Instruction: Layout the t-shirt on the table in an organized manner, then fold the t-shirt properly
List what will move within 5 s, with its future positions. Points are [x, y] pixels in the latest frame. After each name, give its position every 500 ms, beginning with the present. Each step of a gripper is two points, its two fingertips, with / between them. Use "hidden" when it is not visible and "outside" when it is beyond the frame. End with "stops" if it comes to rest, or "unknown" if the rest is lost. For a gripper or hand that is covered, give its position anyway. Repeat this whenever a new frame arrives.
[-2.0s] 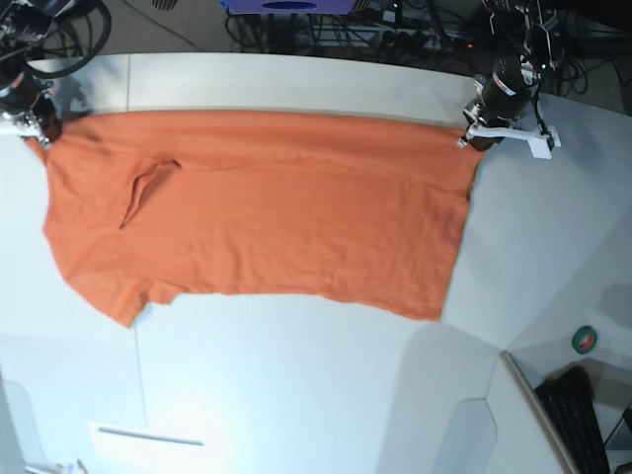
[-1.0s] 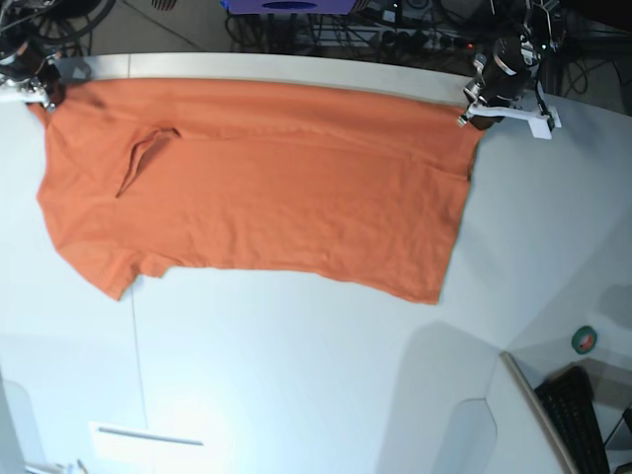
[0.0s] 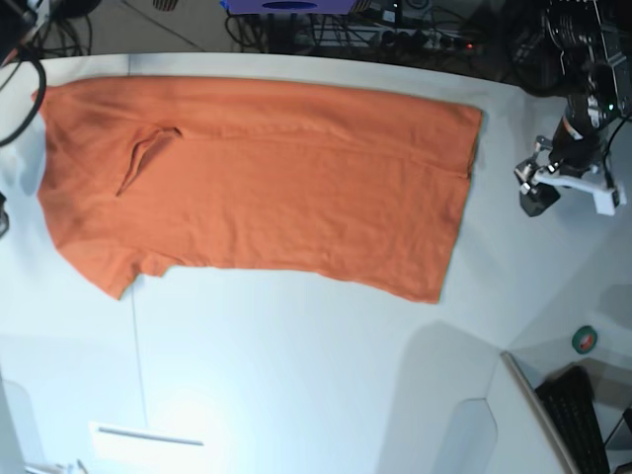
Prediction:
robot's left gripper: [561, 186]/[529, 209] [542, 225]/[511, 249] [545, 222]/[514, 246] [546, 222]/[515, 246] [546, 223]/[515, 246] [498, 259]/[462, 275] [471, 303]/[430, 309] [451, 293]/[411, 298] [447, 295]/[425, 298] [434, 297]/[432, 297] [436, 295]/[434, 295]
robot's right gripper: outside [70, 286]/[54, 277] [93, 282]/[74, 276] [78, 297]/[56, 289] [89, 280]/[63, 273] [78, 278]/[77, 277] [95, 290]/[94, 290] [95, 287]/[94, 287] [95, 287]/[94, 287] [96, 281]/[94, 281] [82, 293]/[80, 292]

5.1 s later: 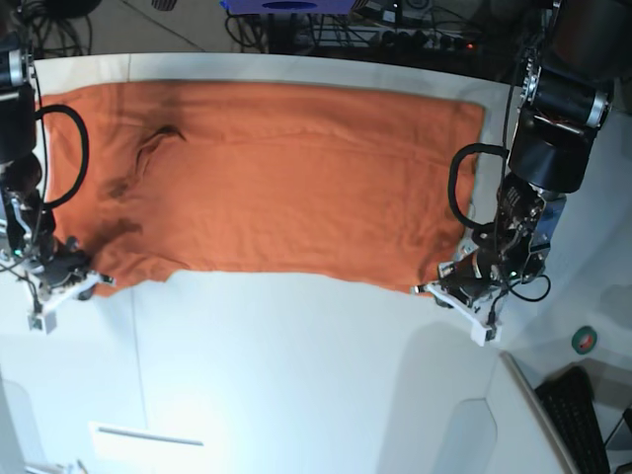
orange t-shirt: [254, 183] [252, 185] [253, 185] [252, 183] [254, 165] [255, 156] [256, 151] [257, 145] [257, 144] [258, 143] [252, 140]
robot's left gripper: [442, 299]/[440, 299] [453, 284]/[451, 285] [455, 289]/[453, 289] [446, 268]/[444, 268] [478, 230]/[476, 230] [476, 211]/[474, 212] [480, 196]/[478, 196] [472, 165]/[470, 165] [472, 163]/[470, 163] [472, 163]/[471, 163] [482, 163]/[465, 164]
robot's right gripper: [83, 299]/[82, 298] [67, 292]/[66, 291] [81, 302]/[80, 302] [75, 288]/[74, 288] [62, 255]/[61, 255] [58, 201]/[56, 201] [53, 174]/[51, 173] [49, 171]/[48, 170] [57, 161]/[55, 161] [64, 153]/[63, 153] [56, 147]/[55, 146]

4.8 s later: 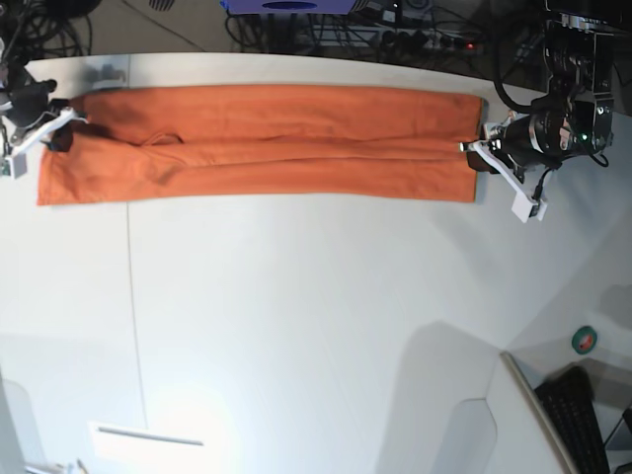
orange t-shirt: [259, 143] [242, 135] [242, 135] [251, 138] [284, 149] [290, 149] stops
robot's left gripper: [472, 163]/[471, 163] [518, 169]/[473, 176] [365, 183]/[365, 183] [359, 157]/[359, 157] [424, 184]/[424, 184] [413, 163]/[413, 163] [441, 184]/[441, 184] [542, 156]/[506, 184] [527, 154]/[486, 164] [512, 178]/[472, 187] [490, 172]/[487, 173]
robot's right gripper: [63, 153]/[62, 153] [37, 162]/[19, 157] [34, 180]/[34, 179] [42, 159]/[42, 159] [79, 167]/[79, 167] [106, 167]/[105, 166] [98, 169]/[98, 168] [82, 171]/[82, 171] stops

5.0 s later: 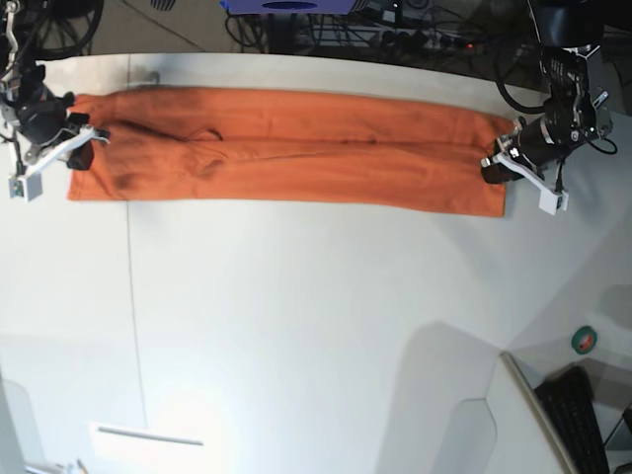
orange t-shirt: [290, 149] [321, 159] [294, 156] [276, 154] [261, 153] [258, 153] stops
robot's left gripper: [490, 172]/[487, 173] [523, 199]/[520, 200] [467, 189]/[463, 189] [361, 178]/[356, 177] [331, 180]/[327, 179] [322, 181]/[318, 180] [313, 169]/[309, 168] [316, 178]/[312, 177] stops

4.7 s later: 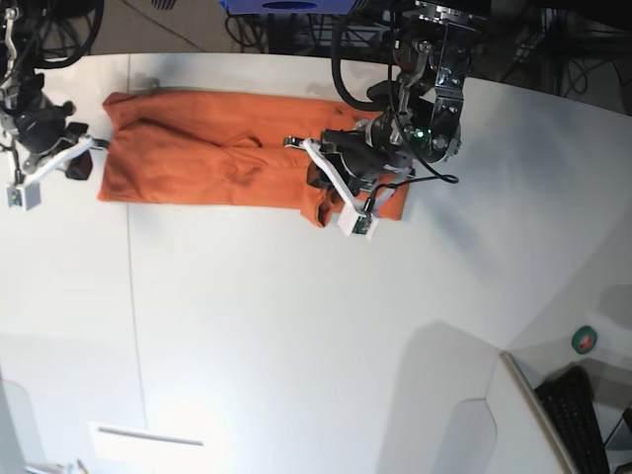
orange t-shirt: [255, 153] [255, 153] [255, 153] [256, 152] [256, 152] [256, 152] [254, 153] [253, 154] [251, 155] [241, 162] [255, 165]
robot's left gripper: [316, 181]/[311, 180] [316, 180]/[311, 179] [308, 173]/[268, 159] [313, 185]/[272, 166] [498, 166]/[498, 166] [482, 175]/[482, 175] [424, 183]/[424, 183] [413, 182]/[413, 182] [394, 180]/[394, 180] [353, 184]/[353, 184] [349, 188]/[349, 188]
robot's right gripper: [81, 182]/[81, 181] [82, 181]/[81, 181] [82, 181]/[81, 181] [82, 180]/[82, 180] [87, 203]/[59, 187] [112, 166]/[88, 147] [136, 156]/[110, 140] [149, 158]/[130, 146] [143, 161]/[141, 160] [132, 189]/[130, 187] [191, 189]/[188, 188]

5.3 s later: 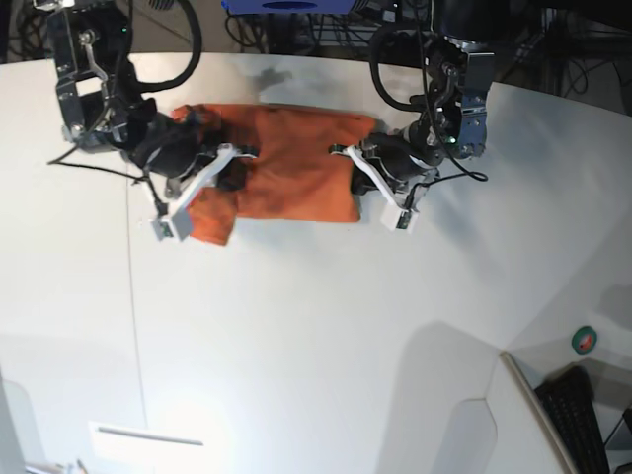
orange t-shirt: [267, 166] [254, 165] [259, 166] [259, 165] [258, 163] stops
robot's left gripper: [349, 187]/[349, 187] [319, 179]/[319, 179] [313, 184]/[313, 184] [317, 179]/[317, 179] [348, 161]/[348, 161] [467, 165]/[467, 165] [471, 166]/[471, 166] [516, 158]/[516, 158] [508, 166]/[508, 166] stops
robot's right gripper: [234, 191]/[230, 190] [252, 195]/[248, 195] [281, 185]/[277, 186] [282, 186]/[278, 186] [283, 183]/[273, 184] [311, 190]/[282, 194] [365, 192]/[337, 204] [297, 156]/[296, 156] [315, 142]/[314, 143] [307, 189]/[306, 189] [318, 208]/[318, 209]

